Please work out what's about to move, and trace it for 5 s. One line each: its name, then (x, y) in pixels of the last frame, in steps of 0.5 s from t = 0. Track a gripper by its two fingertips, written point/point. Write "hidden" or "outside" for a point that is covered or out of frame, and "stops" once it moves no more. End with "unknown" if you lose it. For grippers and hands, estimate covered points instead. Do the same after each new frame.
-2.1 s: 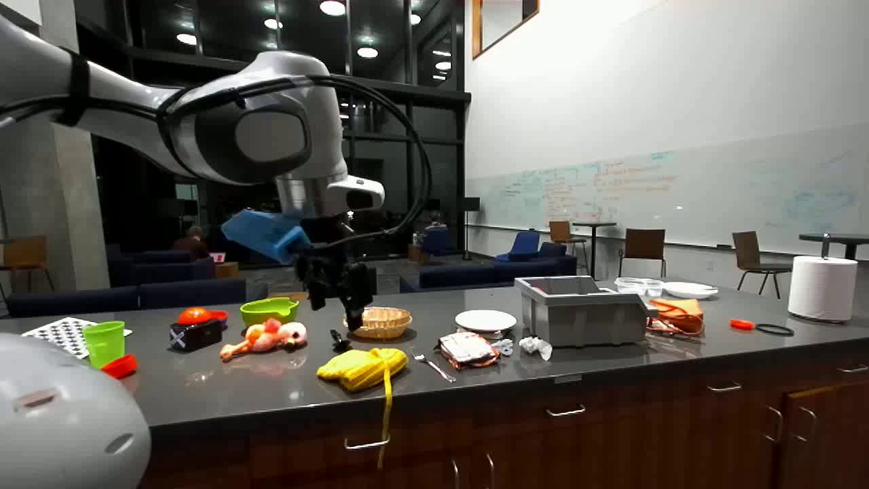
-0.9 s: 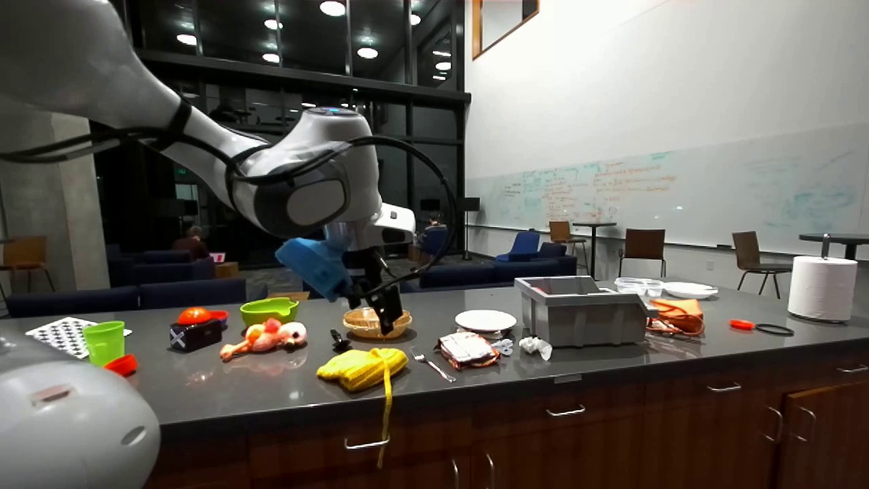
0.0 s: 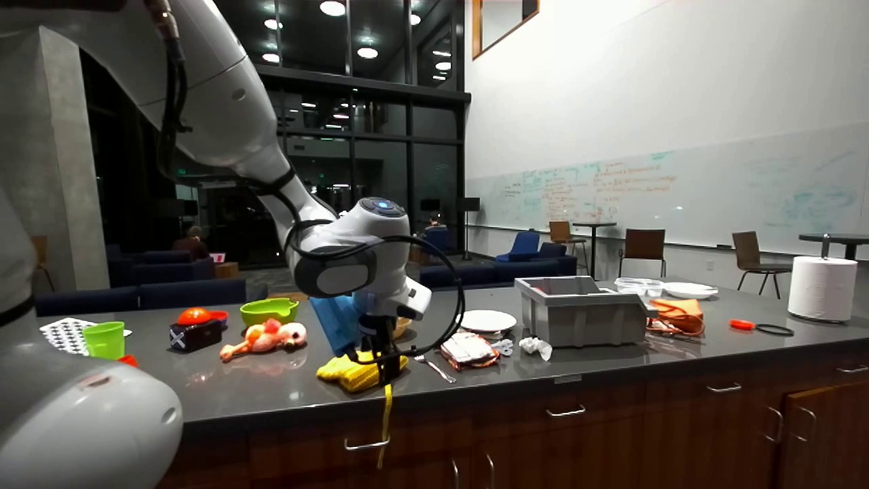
gripper: (385, 384)/(367, 352) (382, 386)/(366, 353) (378, 409)/(371, 369) (382, 432)/(379, 391) (402, 449)/(402, 406) (407, 456)/(413, 414) (406, 455)/(412, 413) (390, 469)/(392, 424) (371, 479)/(369, 434) (369, 472)/(366, 430) (363, 479)/(360, 439)

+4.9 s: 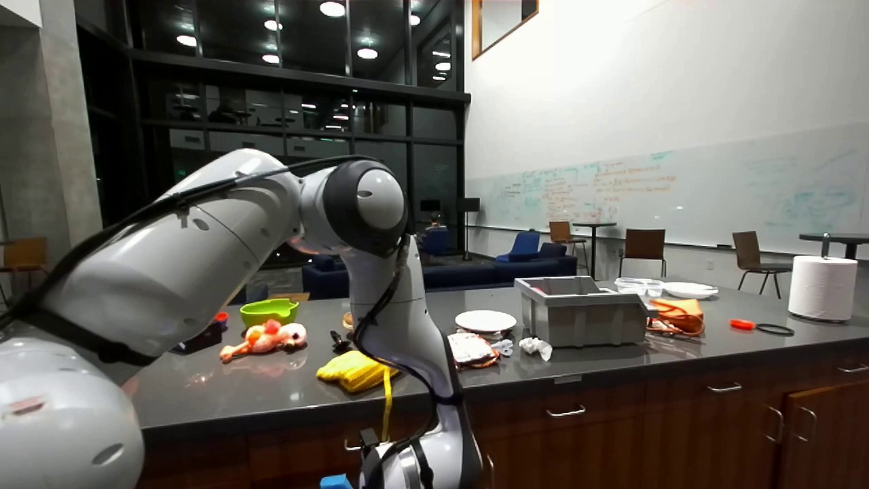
gripper: (365, 476)/(362, 436) (360, 483)/(357, 444) (360, 468)/(355, 431) (359, 458)/(354, 424) (357, 445)/(354, 429) (357, 446)/(356, 441) (357, 446)/(356, 441) (357, 452)/(356, 446) (357, 466)/(356, 460) (357, 479)/(357, 473) (358, 487)/(357, 481)

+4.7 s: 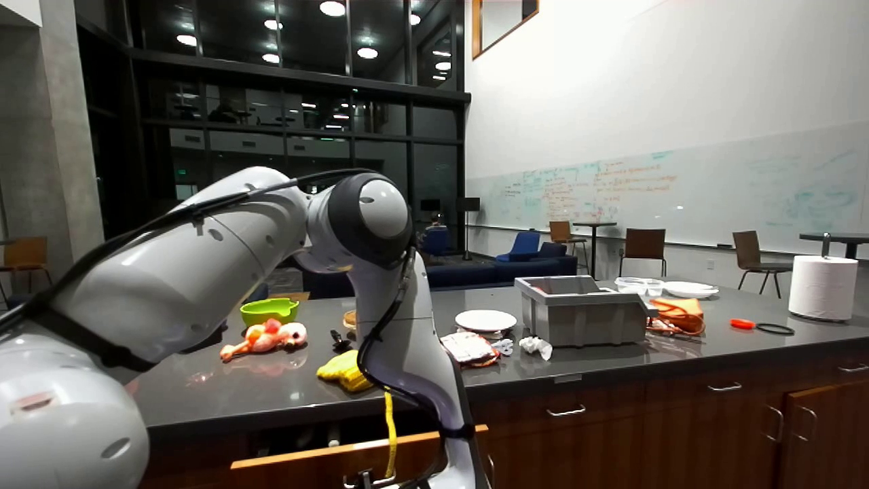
gripper: (357, 484)/(357, 478) outside/(358, 483) outside/(358, 488) outside outside outside outside outside outside outside outside/(423, 460)

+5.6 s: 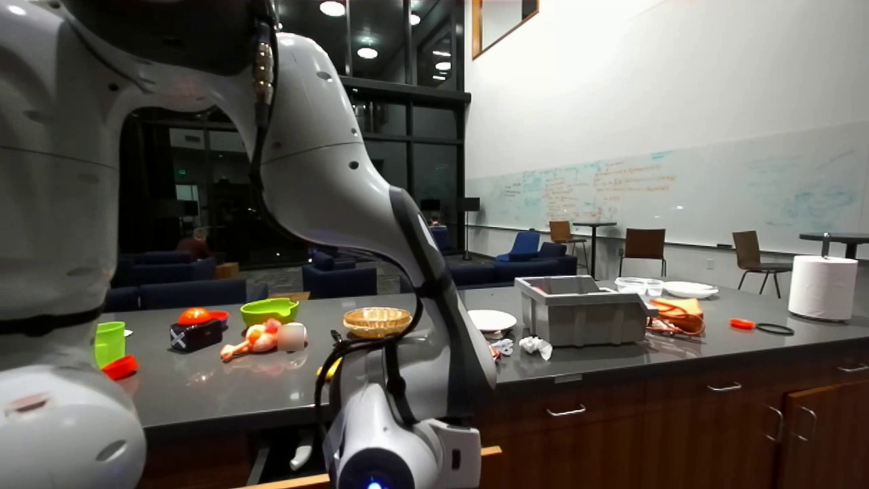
gripper: (448, 451)/(417, 411) (437, 392)/(400, 372) (441, 337)/(399, 332) (440, 303)/(398, 305) (445, 300)/(403, 303) (448, 283)/(407, 296) (409, 297)/(373, 318) (391, 314)/(360, 342) (390, 317)/(360, 344) (383, 324)/(351, 349) (370, 323)/(338, 347)

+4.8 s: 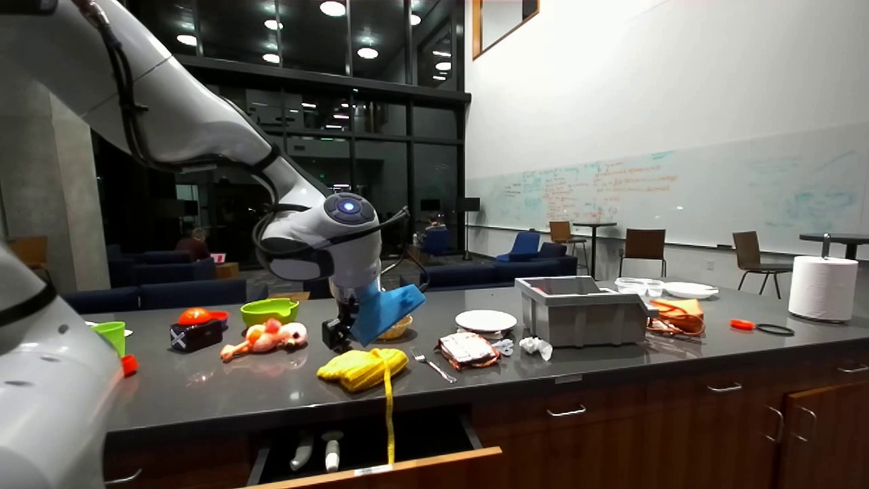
yellow knitted cloth: (363, 368) (363, 368) (363, 368) (363, 368) (363, 368) (363, 370) (363, 372) (363, 372) (368, 377) (375, 384) (382, 390)
gripper: (376, 324)/(343, 348) (359, 324)/(329, 347) (358, 324)/(331, 346) (364, 326)/(340, 349) (366, 341)/(344, 364) (373, 350)/(353, 372) (374, 362)/(353, 383) (367, 370)/(354, 383) (362, 376)/(361, 378) (374, 371)/(373, 372) (385, 383)/(384, 384)

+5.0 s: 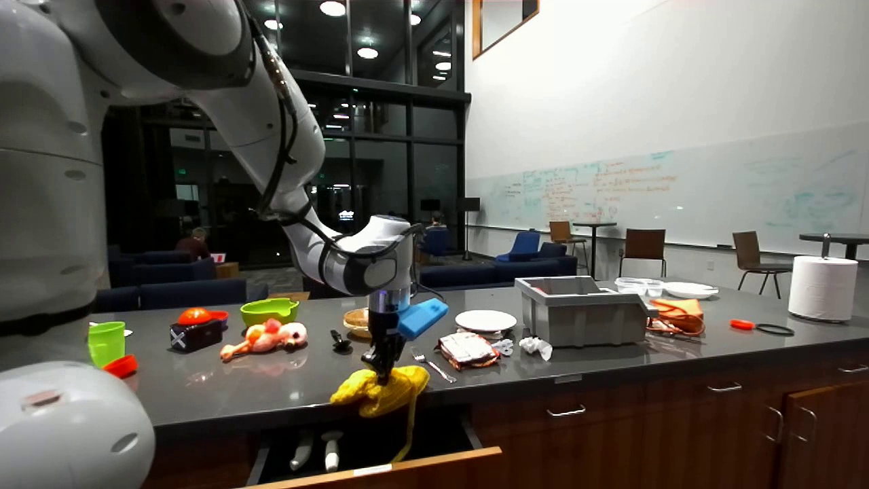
yellow knitted cloth: (382, 390) (384, 431) (379, 429) (379, 438) (380, 447) stops
gripper: (385, 383)/(384, 384) (390, 398)/(388, 399) (381, 394)/(379, 395) (387, 381)/(379, 388) (397, 371)/(375, 389) (414, 388)/(380, 404) (449, 398)/(410, 410) (475, 413)/(432, 421) (475, 434)/(445, 438) (458, 444)/(455, 444) (445, 455)/(445, 455)

